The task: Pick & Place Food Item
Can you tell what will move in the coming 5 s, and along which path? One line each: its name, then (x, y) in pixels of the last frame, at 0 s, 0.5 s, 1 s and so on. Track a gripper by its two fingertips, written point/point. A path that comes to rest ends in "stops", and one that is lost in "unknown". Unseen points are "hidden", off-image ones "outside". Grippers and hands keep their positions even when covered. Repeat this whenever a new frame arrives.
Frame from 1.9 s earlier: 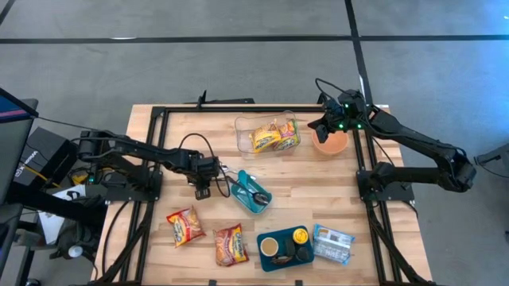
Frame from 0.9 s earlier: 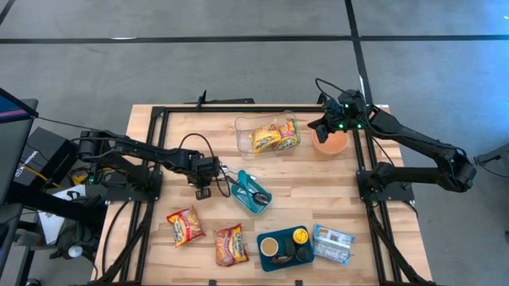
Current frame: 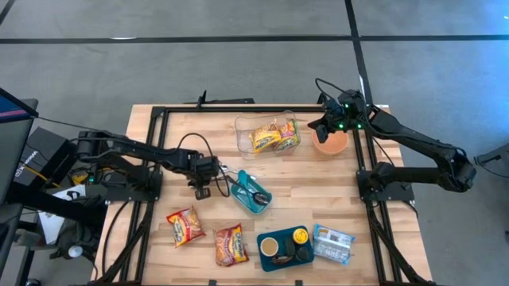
dark metal spoon: (201, 174) (200, 170) (206, 166) (214, 161) (223, 155) (228, 149) (225, 138) (227, 133) (244, 133) (255, 132) (257, 130)
robot's left gripper: (208, 181)/(208, 181) (206, 177)/(206, 177) (206, 166)/(206, 166) (211, 161)/(211, 161) (223, 155)/(223, 155) (230, 150)/(230, 150) (226, 139)/(226, 139) (226, 133)/(227, 133) (244, 134)/(244, 134) (257, 134)/(257, 134) (257, 130)/(257, 130)
robot's right gripper: (308, 125)/(308, 125) (308, 125)/(308, 125) (308, 125)/(308, 125) (308, 125)/(308, 125) (308, 125)/(308, 125) (308, 125)/(308, 125) (308, 125)/(308, 125) (303, 116)/(303, 116) (288, 116)/(288, 116) (278, 112)/(278, 112) (268, 119)/(268, 119)

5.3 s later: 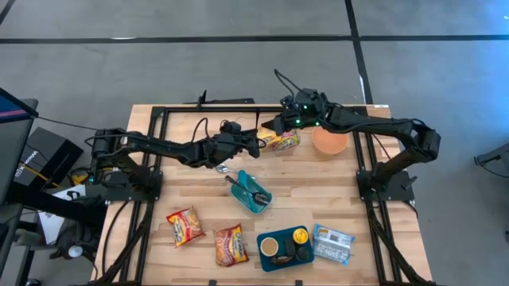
dark metal spoon: (257, 130) (257, 130) (258, 129) (258, 128) (259, 128) (259, 128) (260, 128) (261, 129) (263, 132) (267, 142) (267, 150)
robot's left gripper: (257, 130)/(257, 130) (257, 130)/(257, 130) (257, 130)/(257, 130) (259, 129)/(259, 129) (259, 129)/(259, 129) (259, 130)/(259, 130) (260, 131)/(260, 131) (261, 132)/(262, 133) (250, 130)/(255, 133) (250, 133)/(252, 137) (254, 138)/(255, 141)
robot's right gripper: (262, 125)/(263, 124) (259, 120)/(261, 119) (259, 117)/(261, 116) (259, 117)/(261, 117) (259, 118)/(261, 117) (256, 120)/(258, 119) (257, 120)/(258, 120) (257, 121)/(257, 121) (260, 121)/(260, 121) (261, 133)/(261, 133) (260, 144)/(260, 144)

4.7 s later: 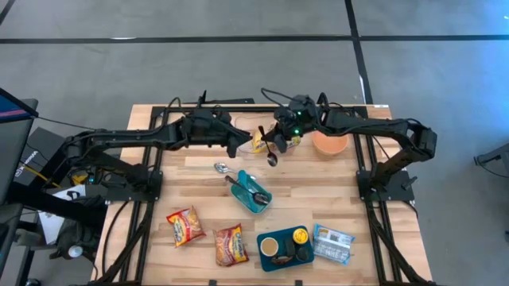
dark metal spoon: (268, 147) (267, 153) (266, 158) (266, 160) (266, 160) (266, 160) (266, 160) (265, 162) (263, 168) (260, 177) (253, 181)
robot's left gripper: (250, 135)/(252, 138) (257, 140)/(258, 144) (258, 139)/(259, 142) (259, 140)/(260, 144) (259, 142)/(260, 145) (260, 143)/(260, 143) (259, 143)/(259, 143) (259, 143)/(259, 143) (258, 149)/(258, 149) (251, 157)/(251, 157) (242, 161)/(242, 161)
robot's right gripper: (261, 139)/(261, 139) (260, 146)/(260, 146) (260, 151)/(260, 151) (259, 153)/(259, 153) (258, 153)/(258, 153) (259, 154)/(259, 154) (259, 154)/(258, 153) (267, 150)/(267, 147) (277, 139)/(277, 135) stops

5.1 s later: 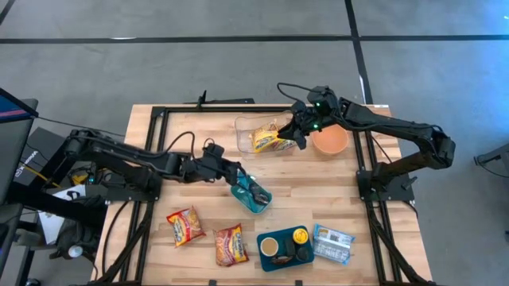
dark metal spoon: (251, 183) (249, 186) (247, 189) (248, 190) (249, 189) (250, 189) (248, 191) stops
robot's left gripper: (241, 164)/(241, 164) (239, 169)/(239, 169) (237, 171)/(237, 171) (240, 173)/(240, 173) (238, 172)/(239, 172) (242, 174)/(242, 175) (242, 176)/(242, 176) (241, 177)/(241, 178) (240, 178)/(241, 178) stops

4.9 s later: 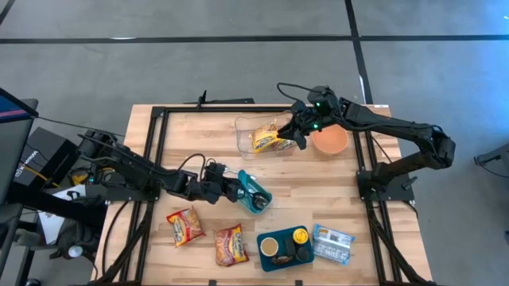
robot's left gripper: (238, 180)/(241, 182) (236, 179)/(239, 181) (228, 172)/(231, 174) (223, 161)/(226, 164) (209, 156)/(212, 157) (207, 156)/(210, 157) (209, 158)/(212, 159) (211, 163)/(214, 163) (216, 165)/(219, 165) (217, 166)/(220, 166) (220, 166)/(223, 166)

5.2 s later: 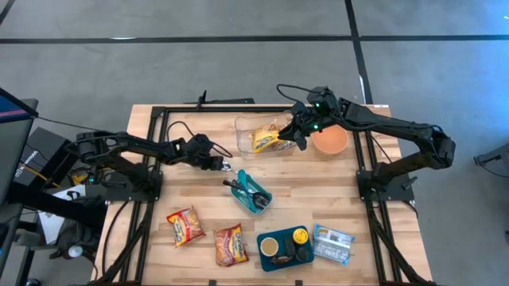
silver spoon: (236, 174) (237, 174) (238, 173) (241, 171) (244, 168) (248, 164) (251, 169) (255, 170) (256, 154) (255, 130) (254, 125)
robot's left gripper: (220, 166)/(223, 166) (221, 164)/(222, 164) (223, 163)/(223, 163) (225, 161)/(225, 161) (228, 157)/(228, 157) (232, 154)/(232, 154) (236, 156)/(236, 156) (240, 161)/(240, 161) (242, 145)/(242, 145) (237, 128)/(237, 128) (235, 124)/(235, 124)
robot's right gripper: (278, 137)/(279, 134) (278, 137)/(279, 134) (278, 137)/(279, 133) (278, 137)/(279, 133) (278, 136)/(279, 133) (278, 136)/(279, 133) (278, 136)/(279, 133) (278, 136)/(279, 133) (277, 135)/(278, 131) (274, 124)/(275, 122) (274, 123)/(276, 122)

